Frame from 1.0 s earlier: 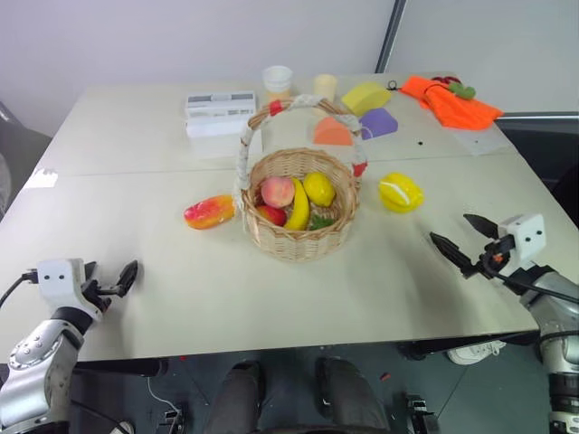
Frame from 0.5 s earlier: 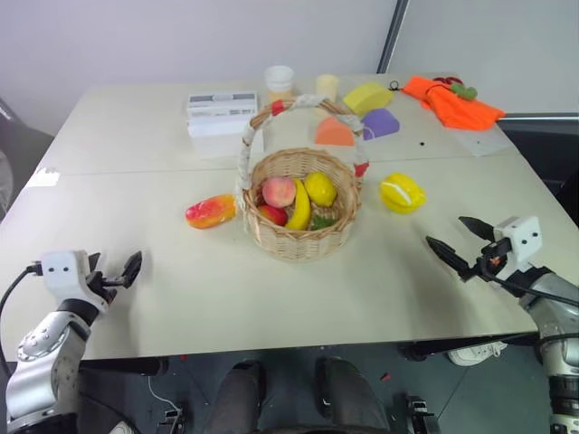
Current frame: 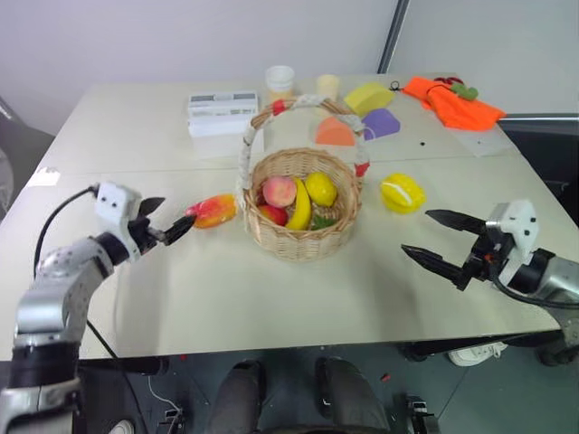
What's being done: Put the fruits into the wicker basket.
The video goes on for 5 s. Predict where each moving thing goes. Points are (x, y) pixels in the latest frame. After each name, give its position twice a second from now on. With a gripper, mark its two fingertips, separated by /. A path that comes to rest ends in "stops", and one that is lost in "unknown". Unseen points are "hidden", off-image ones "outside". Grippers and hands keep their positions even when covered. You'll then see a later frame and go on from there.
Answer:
red-orange mango: (211, 212) (211, 211) (219, 208) (258, 212) (298, 217) (319, 218) stops
yellow star fruit: (402, 193) (402, 193) (402, 193) (402, 193) (402, 193) (402, 192) (401, 194) (398, 202) (399, 201) (403, 200) (415, 198)
left gripper: (196, 215)/(166, 198) (225, 213)/(203, 191) (230, 220)/(212, 199) (258, 224)/(239, 197) (286, 228)/(267, 194) (299, 229)/(279, 191) (283, 227)/(261, 193) (259, 224)/(235, 194) (267, 231)/(243, 197) (284, 239)/(262, 201) (271, 237)/(249, 200)
right gripper: (401, 245)/(425, 212) (360, 254)/(376, 203) (339, 261)/(355, 208) (360, 237)/(382, 197) (380, 213)/(410, 187) (391, 198)/(423, 179) (401, 202)/(425, 186) (399, 210)/(425, 190) (383, 214)/(416, 193) (389, 212)/(420, 195) (403, 213)/(431, 198)

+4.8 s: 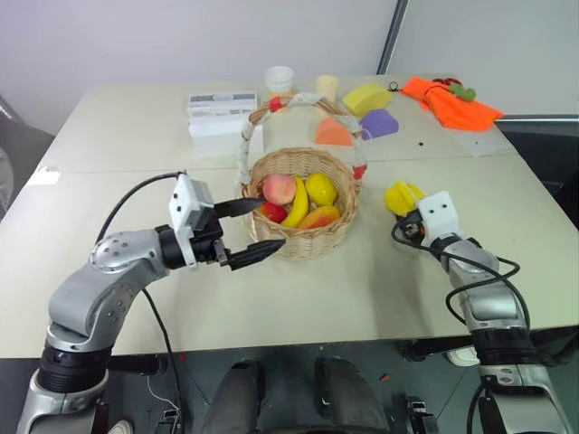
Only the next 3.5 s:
yellow star fruit: (404, 200) (432, 195) (340, 196) (287, 204) (295, 204) (375, 167) (429, 150) (430, 155)
wicker basket: (300, 192) (300, 192) (302, 190) (299, 190) (306, 186) (391, 156) (448, 142) (447, 146)
left gripper: (286, 241)/(264, 202) (250, 232)/(227, 199) (242, 230)/(218, 199) (254, 227)/(231, 194) (267, 229)/(244, 193) (279, 231)/(257, 196) (276, 229)/(252, 198) (250, 222)/(223, 201)
right gripper: (395, 214)/(421, 199) (416, 212)/(447, 197) (343, 210)/(372, 181) (339, 205)/(368, 174) (364, 176)/(383, 161) (444, 146)/(453, 138) (488, 156)/(516, 150) (474, 182)/(516, 177)

